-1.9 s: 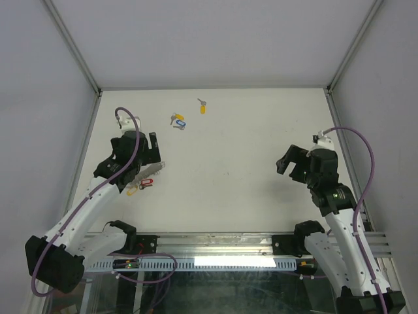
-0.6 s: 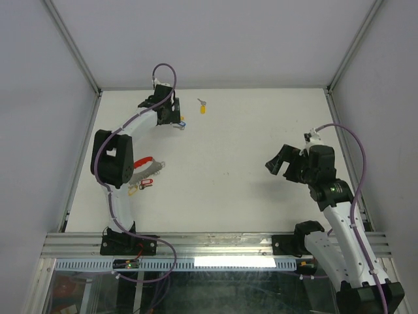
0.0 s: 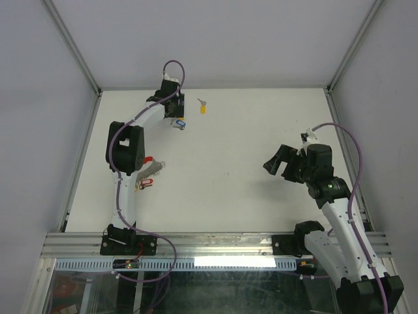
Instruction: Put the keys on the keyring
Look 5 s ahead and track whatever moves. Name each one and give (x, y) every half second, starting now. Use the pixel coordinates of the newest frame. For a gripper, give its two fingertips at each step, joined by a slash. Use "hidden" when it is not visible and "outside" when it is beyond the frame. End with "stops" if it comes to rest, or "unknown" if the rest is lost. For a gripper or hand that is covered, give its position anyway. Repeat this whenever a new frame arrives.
key with blue tag: (180, 125) (180, 125) (180, 125) (181, 127) (190, 139) (228, 161) hidden (259, 173) stops
key with yellow tag: (177, 118) (177, 118) (177, 118) (177, 118) hidden hidden hidden (257, 181) stops
robot's left gripper: (165, 114)/(179, 115) (169, 111)/(180, 112) (172, 115)/(181, 115) (176, 118)/(182, 119) (186, 133)/(190, 134) (221, 159)/(225, 159) (251, 178)/(262, 183) (198, 158)/(220, 162) (141, 164)/(164, 157) (142, 165)/(164, 159) (148, 164)/(170, 160)
robot's right gripper: (265, 165)/(283, 170) (264, 166)/(282, 171) (264, 166)/(282, 171) (263, 165)/(282, 171) (263, 166)/(281, 171) (264, 166)/(282, 171) (273, 161)/(292, 167) (272, 163)/(291, 169) (268, 164)/(286, 170) (266, 165)/(284, 171) (265, 166)/(283, 172)

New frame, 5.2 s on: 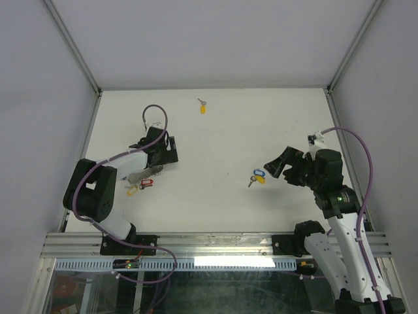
metal keyring holder with red handle: (144, 171) (173, 175) (193, 180) (202, 182) stops
robot's left gripper: (154, 163)/(175, 159) (186, 172)/(206, 174) (216, 183)/(236, 189) (189, 144)/(212, 147) (164, 153)/(188, 157) (162, 161)/(186, 167) stops
robot's right gripper: (265, 166)/(283, 171) (266, 166)/(283, 172) (269, 168)/(285, 177) (261, 174)/(271, 181) (228, 188)/(239, 194) (218, 193)/(225, 199) (219, 194)/(223, 199) (216, 192)/(219, 196) (215, 192)/(217, 195) (215, 192)/(218, 196) (217, 195)/(217, 195)

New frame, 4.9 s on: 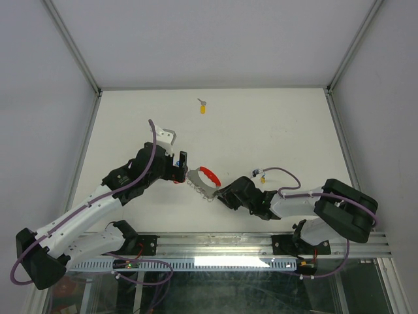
metal keyring holder with red handle: (202, 182) (202, 181) (198, 177) (214, 182) (224, 181) (221, 174) (220, 173) (224, 180) stops
robot's left gripper: (164, 162)/(187, 169) (164, 162)/(187, 169) (165, 159)/(189, 166) (170, 150)/(193, 157) (183, 147)/(203, 159) (192, 147)/(207, 162) (201, 151)/(211, 166) (208, 154)/(212, 169) (209, 149)/(213, 172) (213, 154)/(214, 166) (215, 156)/(215, 163)
robot's right gripper: (216, 192)/(218, 196) (217, 194)/(217, 194) (215, 184)/(215, 184) (220, 172)/(220, 172) (226, 164)/(226, 164) (230, 157)/(230, 157) (226, 156)/(226, 156) (224, 161)/(224, 161) (220, 158)/(220, 158) (216, 162)/(216, 162) (216, 160)/(216, 160)

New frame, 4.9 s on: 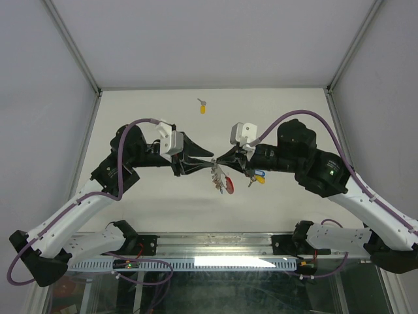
metal keyring holder with red handle: (221, 179) (221, 179) (218, 179) (219, 175) (221, 173) (219, 168) (220, 168) (217, 171) (215, 173) stops
robot's right gripper: (216, 160)/(216, 160) (216, 159)/(216, 159) (216, 158)/(216, 158) (215, 157)/(215, 157) (218, 152)/(218, 152) (219, 148)/(219, 148) (217, 148)/(217, 148) (216, 150)/(216, 150) (216, 151)/(216, 151) (215, 153)/(215, 153) (213, 154)/(213, 154)

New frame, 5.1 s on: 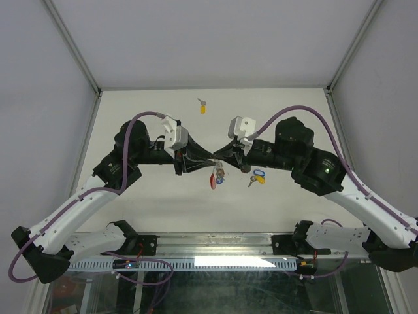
metal keyring holder with red handle: (217, 174) (216, 166) (214, 166) (214, 178) (212, 180) (217, 183) (214, 181) (211, 181) (208, 182) (209, 181) (212, 180)
robot's right gripper: (213, 154)/(213, 154) (212, 156)/(212, 156) (214, 157)/(216, 150) (225, 163)/(227, 155) (217, 167)/(218, 161) (215, 167)/(215, 167) (221, 164)/(221, 164) (217, 165)/(217, 165) (213, 165)/(213, 165) (210, 165)/(210, 165) (214, 163)/(214, 163)

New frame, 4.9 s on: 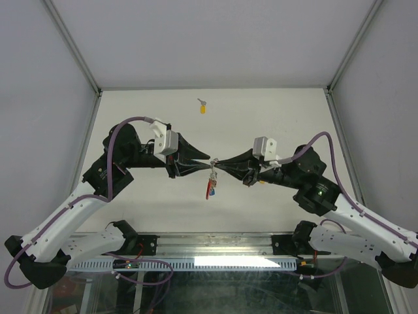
metal keyring holder with red handle: (212, 181) (212, 180) (209, 180) (211, 182) (213, 189) (219, 208) (220, 212) stops
robot's right gripper: (214, 163)/(214, 163) (212, 163)/(212, 163) (212, 163)/(212, 163) (213, 162)/(213, 161) (214, 168)/(214, 164) (218, 171)/(219, 165) (226, 177)/(231, 172) (234, 214)/(242, 210) (236, 226)/(242, 224) (236, 225)/(240, 224) (238, 224)/(238, 224)

